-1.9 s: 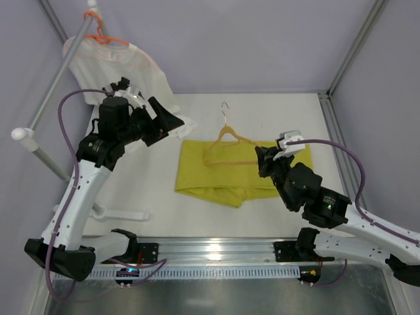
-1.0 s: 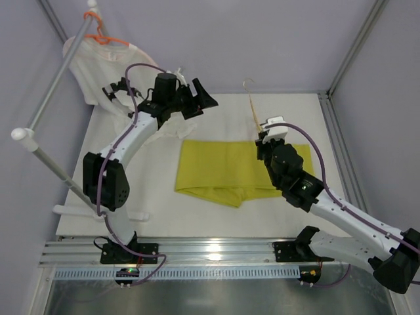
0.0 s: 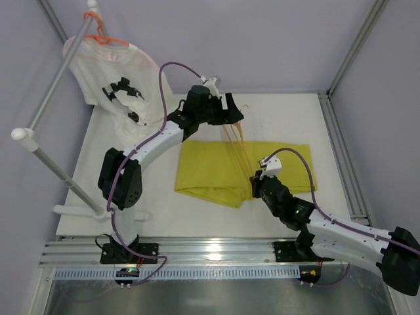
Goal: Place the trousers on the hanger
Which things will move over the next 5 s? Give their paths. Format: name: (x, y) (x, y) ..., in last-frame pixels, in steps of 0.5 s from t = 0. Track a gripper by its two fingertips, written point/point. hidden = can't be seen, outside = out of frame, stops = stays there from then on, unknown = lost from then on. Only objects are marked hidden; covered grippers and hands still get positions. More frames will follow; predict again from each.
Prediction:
orange-yellow plastic hanger: (240, 152) (236, 154) (236, 154) (234, 153) (233, 153) (232, 151) (233, 151) (243, 157) (255, 164) stops
robot's left gripper: (228, 118)/(244, 117) (235, 117)/(239, 117) (232, 121)/(239, 119) (237, 122)/(237, 122) (237, 123)/(237, 123) (237, 123)/(237, 123) (231, 125)/(239, 122) (202, 119)/(216, 113) (170, 167)/(186, 160) (166, 184)/(179, 175) (178, 180)/(180, 178)
robot's right gripper: (251, 177)/(251, 177) (249, 184)/(249, 184) (248, 184)/(248, 184) (244, 186)/(249, 185) (238, 179)/(243, 178) (235, 165)/(240, 164) (234, 159)/(234, 159) (245, 167)/(245, 167) (255, 179)/(255, 179) (256, 178)/(256, 178) (253, 175)/(253, 175)

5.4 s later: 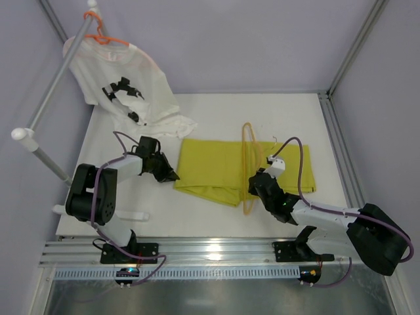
orange-yellow plastic hanger: (251, 166) (251, 165) (251, 165) (251, 165) (249, 165) (250, 165) (247, 165) (244, 165) (243, 165) stops
yellow-green trousers: (241, 169) (257, 166) stops
robot's left gripper: (179, 178)/(179, 178) (214, 145)/(214, 145) (250, 155)/(250, 155) (228, 143)/(235, 139) (241, 177)/(246, 175) (240, 175)/(246, 173) (239, 175)/(245, 172) (227, 170)/(237, 165) (234, 165)/(244, 161) (244, 160)/(251, 158) (247, 160)/(249, 159)
robot's right gripper: (250, 179)/(250, 179) (250, 179)/(250, 179) (249, 178)/(249, 178) (248, 178)/(248, 178) (247, 179)/(247, 179) (245, 187)/(249, 187) (243, 187)/(244, 187) (242, 186)/(242, 186) (241, 186)/(241, 186) stops

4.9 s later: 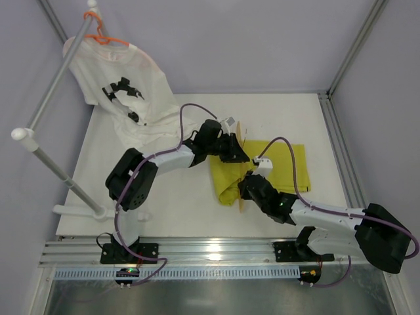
orange-yellow plastic hanger: (241, 165) (239, 165) (237, 165) (233, 165) (227, 167) (220, 168) (214, 169) (208, 170) (205, 169) (205, 163) (205, 155)
yellow-green trousers: (258, 167) (257, 168) (257, 168) (257, 169) (257, 171) (257, 174) (256, 177) (250, 177) (245, 175) (243, 168) (242, 160)
robot's left gripper: (247, 161)/(249, 160) (244, 160)/(246, 159) (238, 161)/(240, 161) (231, 160)/(233, 159) (212, 157)/(214, 157) (211, 163)/(212, 163) (207, 165)/(208, 165) (200, 165)/(201, 165) (200, 166)/(201, 165) (198, 154)/(199, 153) (201, 151)/(202, 150)
robot's right gripper: (239, 184)/(240, 184) (242, 179)/(250, 180) (245, 166)/(255, 169) (244, 163)/(244, 163) (275, 181)/(275, 181) (275, 185)/(275, 185) (288, 190)/(288, 190) (286, 171)/(293, 177) (266, 171)/(276, 176) (259, 158)/(268, 162) (259, 141)/(269, 144)

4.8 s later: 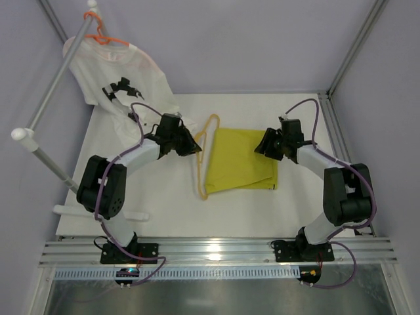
orange-yellow plastic hanger: (204, 155) (206, 156) (208, 158) (210, 160) (210, 165) (207, 165) (207, 162) (209, 164) (214, 172) (217, 171) (219, 172)
yellow-green trousers: (241, 159) (244, 160) (247, 160) (249, 162) (252, 171) (248, 168) (246, 161) (250, 163) (256, 178) stops
robot's left gripper: (200, 151)/(201, 150) (206, 154)/(207, 153) (203, 155)/(204, 154) (206, 156)/(207, 155) (202, 165)/(203, 164) (198, 160)/(199, 159) (202, 159)/(203, 158) (200, 166)/(201, 165) (205, 170)/(206, 169) (211, 175)/(217, 171) (212, 177)/(221, 174)
robot's right gripper: (256, 151)/(266, 154) (261, 151)/(270, 154) (266, 145)/(275, 148) (269, 151)/(270, 151) (282, 172)/(282, 172) (269, 158)/(269, 158) (258, 148)/(258, 148) (279, 156)/(279, 156) (284, 172)/(289, 176) (268, 161)/(274, 165) (263, 169)/(269, 173)

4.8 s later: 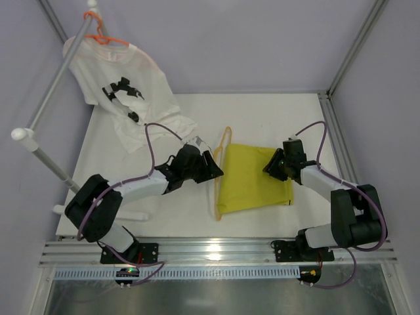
orange-yellow plastic hanger: (220, 172) (215, 173) (215, 171) (199, 160) (184, 149) (163, 136) (125, 118) (102, 106) (83, 103) (93, 101) (89, 99)
yellow-green trousers: (255, 178) (253, 177) (253, 176) (232, 171) (210, 166) (182, 163) (145, 157) (134, 143) (105, 149) (121, 142) (107, 134)
robot's left gripper: (214, 176)/(222, 173) (211, 180)/(220, 178) (214, 177)/(214, 177) (203, 150)/(203, 150) (184, 142)/(184, 142) (160, 133)/(160, 133) (135, 121)/(135, 121) (108, 105)/(108, 105) (86, 111)/(86, 111) (93, 111)/(115, 100) (144, 105)/(171, 101)
robot's right gripper: (264, 170)/(270, 174) (262, 168)/(268, 172) (262, 168)/(267, 172) (230, 171)/(236, 174) (211, 172)/(217, 174) (216, 162)/(228, 166) (225, 166)/(245, 172) (227, 167)/(248, 171) stops

